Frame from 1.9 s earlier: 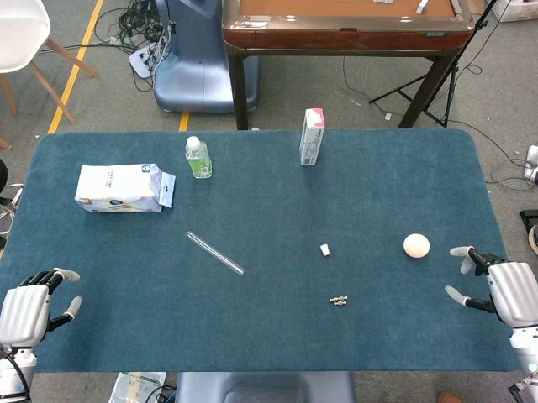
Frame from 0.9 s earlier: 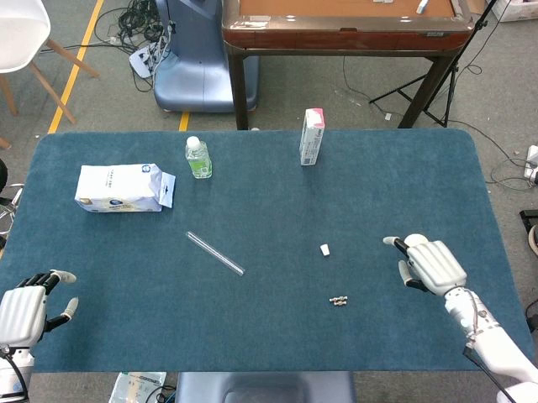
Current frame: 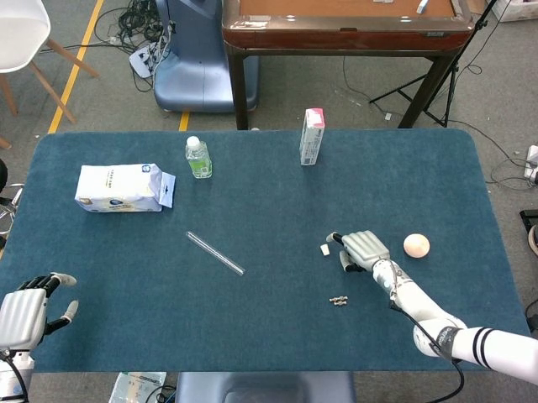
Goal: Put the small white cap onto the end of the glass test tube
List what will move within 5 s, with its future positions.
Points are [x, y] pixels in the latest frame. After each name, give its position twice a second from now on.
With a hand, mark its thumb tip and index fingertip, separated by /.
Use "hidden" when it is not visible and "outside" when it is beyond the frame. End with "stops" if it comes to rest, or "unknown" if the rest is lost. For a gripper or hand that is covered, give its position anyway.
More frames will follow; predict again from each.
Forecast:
left robot hand: [77, 301]/[76, 282] [75, 302]/[74, 283] [75, 301]/[73, 282] [76, 299]/[75, 279] [107, 283]/[113, 255] [160, 272]/[177, 247] [190, 265]/[211, 243] [203, 265]/[220, 246] [215, 267]/[230, 251] stops
right robot hand: [342, 252]/[328, 239] [335, 252]/[322, 240] [335, 258]/[322, 246] [344, 265]/[329, 251] [360, 247]/[345, 226] [388, 236]/[374, 208] [397, 235]/[385, 205] [399, 238]/[388, 207] [405, 239]/[394, 208] stops

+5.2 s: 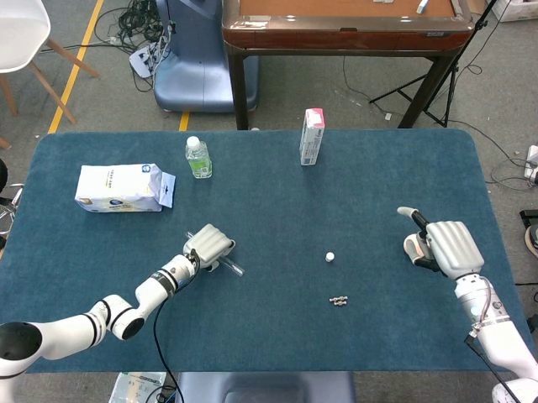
small white cap: [330, 257] [330, 257] [330, 257] [330, 257] [330, 257] [330, 257] [330, 257] [330, 257] [330, 257] [329, 256] [306, 254]
glass test tube: [215, 254] [210, 252] [193, 252] [172, 256] [164, 263] [165, 264] [165, 263] [164, 262] [163, 261] [164, 260] [167, 255]
left robot hand: [218, 263]/[228, 252] [216, 260]/[222, 250] [200, 260]/[203, 248] [180, 264]/[182, 251] [173, 271]/[175, 259] [174, 273]/[176, 260] [175, 273]/[176, 260] [174, 271]/[175, 259] [173, 270]/[174, 259] [174, 268]/[175, 255] [180, 261]/[180, 248]
right robot hand: [408, 240]/[398, 210] [405, 243]/[395, 216] [384, 248]/[377, 229] [353, 253]/[352, 243] [333, 261]/[332, 250] [330, 261]/[330, 251] [329, 261]/[329, 251] [329, 261]/[329, 251] [328, 261]/[329, 252] [326, 260]/[328, 251] [304, 258]/[307, 248]

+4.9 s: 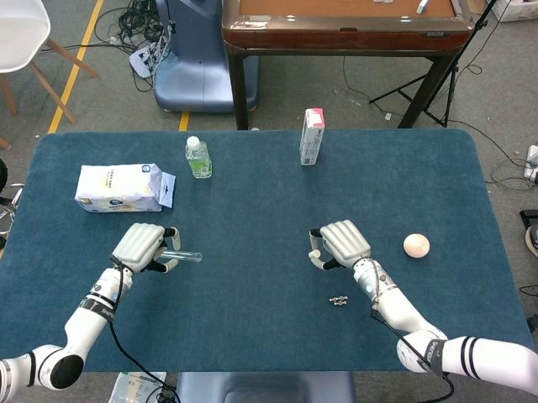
small white cap: [314, 254] [273, 251] [251, 259] [249, 256] [245, 258] [242, 261] [243, 262] [239, 262] [229, 263] stops
glass test tube: [164, 254] [180, 255] [193, 259] [204, 264] [208, 264] [206, 264] [206, 263] [201, 262] [195, 257] [195, 255] [198, 254]
left robot hand: [177, 261]/[177, 249] [196, 261]/[196, 248] [209, 263]/[209, 250] [219, 268]/[219, 254] [223, 269]/[222, 256] [222, 269]/[222, 257] [220, 269]/[220, 257] [214, 268]/[214, 255] [202, 265]/[203, 252] [200, 263]/[203, 249] [203, 264]/[208, 245]
right robot hand: [312, 258]/[315, 249] [273, 258]/[274, 245] [250, 265]/[251, 252] [249, 263]/[250, 249] [245, 264]/[245, 252] [240, 266]/[241, 254] [239, 265]/[240, 254] [249, 257]/[238, 240] [280, 245]/[267, 223] [308, 242]/[297, 220] [323, 239]/[313, 217]

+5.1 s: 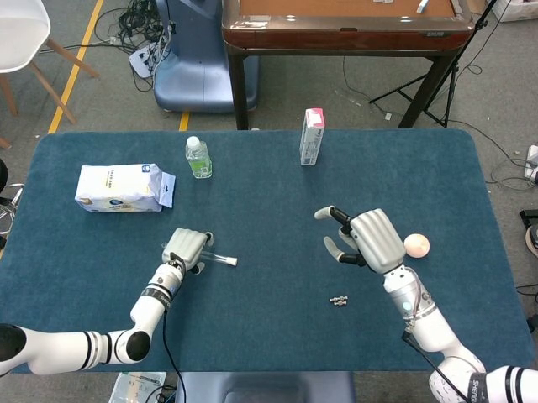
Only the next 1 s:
left robot hand: [203, 264]/[209, 244] [169, 246]/[177, 217] [92, 260]/[92, 229]
right robot hand: [326, 238]/[316, 217] [382, 237]/[376, 217] [437, 249]/[433, 227]

